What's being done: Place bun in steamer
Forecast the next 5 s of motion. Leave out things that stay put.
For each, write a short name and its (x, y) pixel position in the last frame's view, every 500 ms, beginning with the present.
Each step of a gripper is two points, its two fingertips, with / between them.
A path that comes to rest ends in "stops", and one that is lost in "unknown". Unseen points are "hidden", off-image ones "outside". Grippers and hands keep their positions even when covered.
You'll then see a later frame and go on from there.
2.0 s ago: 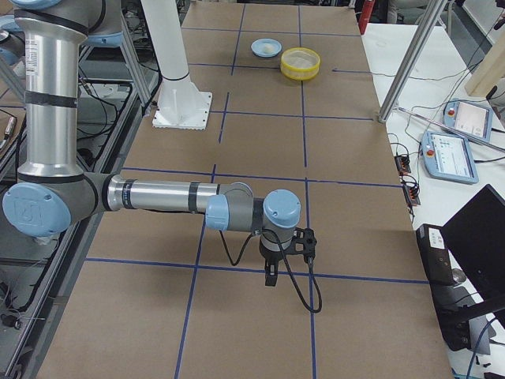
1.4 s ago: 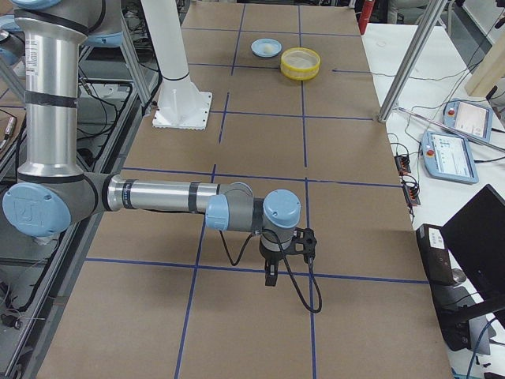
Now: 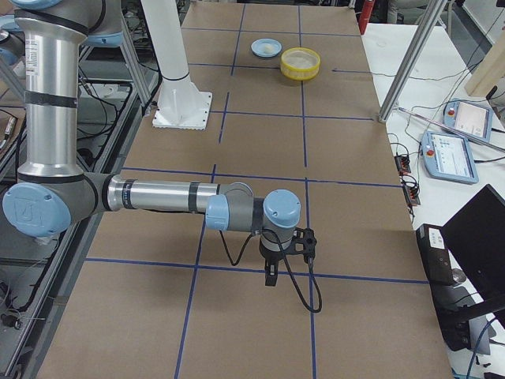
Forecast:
robot's left gripper: outside outside (279, 10)/(277, 16) (269, 26)/(269, 33) (268, 42)/(267, 49) (268, 45)/(268, 52) (268, 47)/(267, 54) (267, 47)/(266, 55) (266, 49)/(266, 55) stops

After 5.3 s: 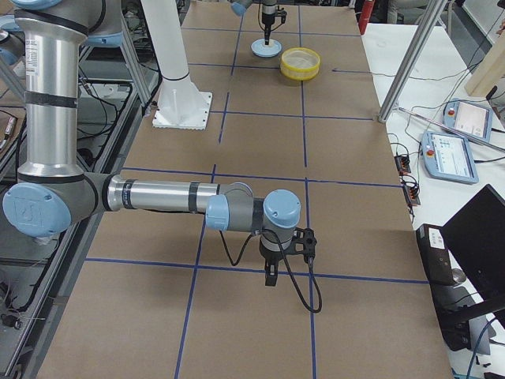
white bun: (267, 43) (278, 44) (290, 45) (299, 48) (299, 53) (300, 58) stops
robot's left gripper: (266, 47)/(266, 48) (283, 28)/(282, 29) (295, 34)/(295, 35) (297, 53)/(297, 54) (297, 61)/(297, 62) (299, 62)/(298, 64) (300, 57)/(298, 64) (301, 42)/(298, 50) (301, 11)/(299, 18) outside/(288, 2) outside/(278, 1)

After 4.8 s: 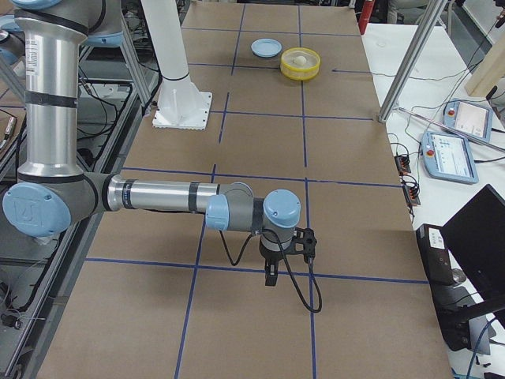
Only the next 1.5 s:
robot's left gripper: outside/(284, 1) outside/(274, 2) stops

